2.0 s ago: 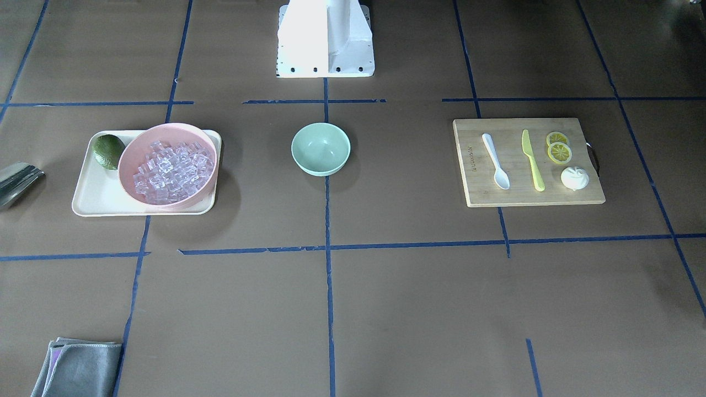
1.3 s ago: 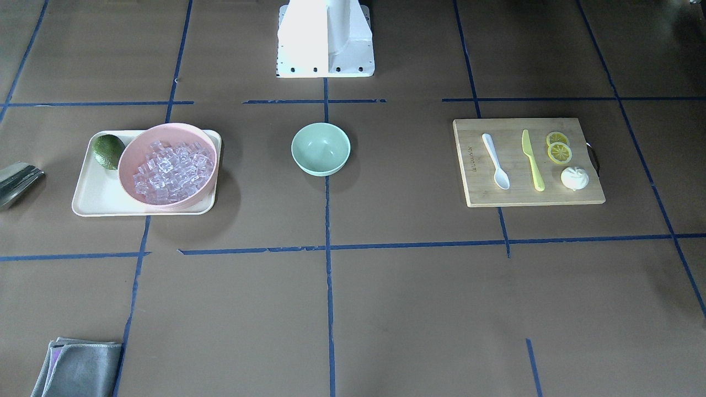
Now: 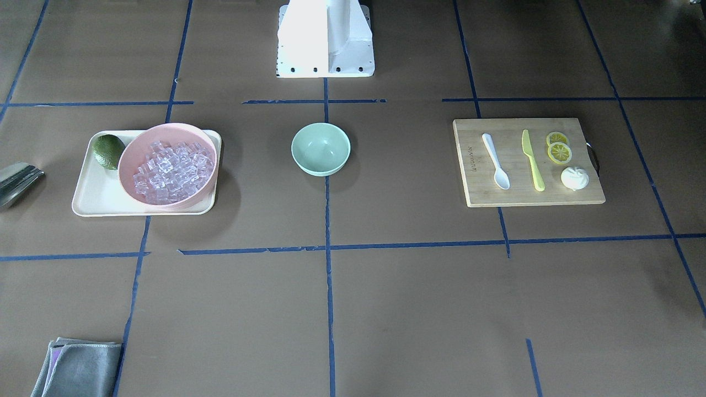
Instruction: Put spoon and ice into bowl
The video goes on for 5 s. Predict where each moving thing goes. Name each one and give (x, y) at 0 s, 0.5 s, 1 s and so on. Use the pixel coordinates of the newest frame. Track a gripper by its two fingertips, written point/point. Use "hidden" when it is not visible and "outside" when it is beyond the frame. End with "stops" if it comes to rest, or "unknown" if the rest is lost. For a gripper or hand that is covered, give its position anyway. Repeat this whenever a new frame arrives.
white plastic spoon: (496, 163) (496, 163) (496, 163) (496, 163) (496, 163) (496, 163) (496, 163) (496, 163) (495, 157) (451, 145) (400, 132)
robot's left gripper: outside outside/(677, 150) (626, 144)/(587, 144) (554, 148)/(518, 152) (523, 150)/(490, 154) (513, 158)/(484, 162) (505, 160)/(482, 163) (500, 161)/(486, 163) (494, 157)/(488, 157) (476, 139)/(470, 140) (409, 125)/(403, 126)

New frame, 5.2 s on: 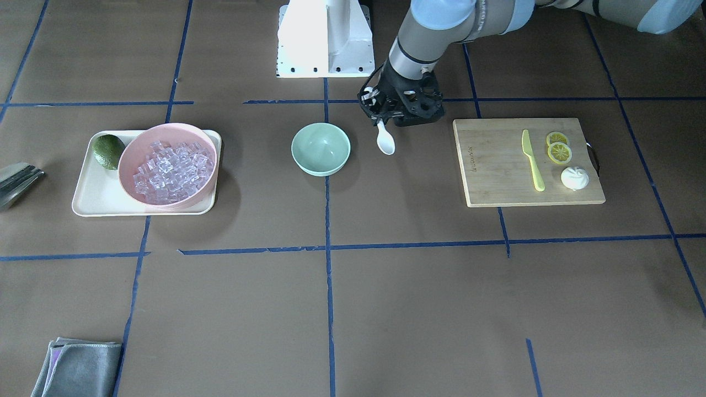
white plastic spoon: (382, 127) (360, 132) (338, 138) (321, 142) stops
robot's left gripper: (383, 123)/(377, 124) (345, 123)/(339, 124) (324, 130)/(318, 131) (325, 131)/(310, 132) (345, 130)/(307, 135) (398, 127)/(358, 131) (460, 123)/(419, 124) (487, 115)/(445, 117) (496, 112)/(455, 115) stops
robot's right gripper: outside outside (49, 138)/(3, 141) (71, 137)/(28, 140) (97, 139)/(53, 142) (146, 149)/(103, 152) (176, 155)/(133, 159) (185, 157)/(145, 161) (181, 161)/(149, 164) stops

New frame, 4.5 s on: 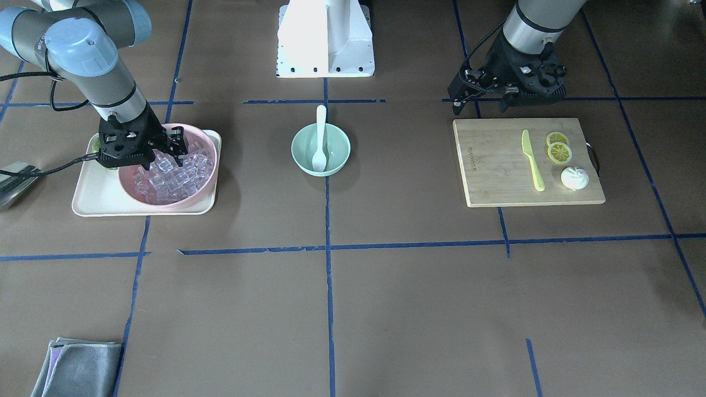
clear ice cube: (163, 165) (163, 165) (163, 165) (162, 164) (187, 156) (227, 144) (260, 146) (289, 155) (318, 163) stops
robot's left gripper: (497, 111)/(456, 113) (498, 111)/(456, 113) (498, 111)/(456, 113) (497, 111)/(456, 113) (500, 109)/(458, 112) (539, 105)/(495, 105) (625, 104)/(578, 103) (689, 102)/(640, 108) outside/(660, 110) outside/(675, 116) outside
robot's right gripper: (181, 164)/(150, 168) (182, 165)/(152, 169) (179, 166)/(154, 168) (172, 167)/(158, 169) (181, 163)/(167, 165) (231, 149)/(217, 151) (293, 137)/(279, 138) (322, 131)/(309, 132) (330, 128)/(302, 130) (298, 130)/(254, 134) (200, 125)/(148, 132)

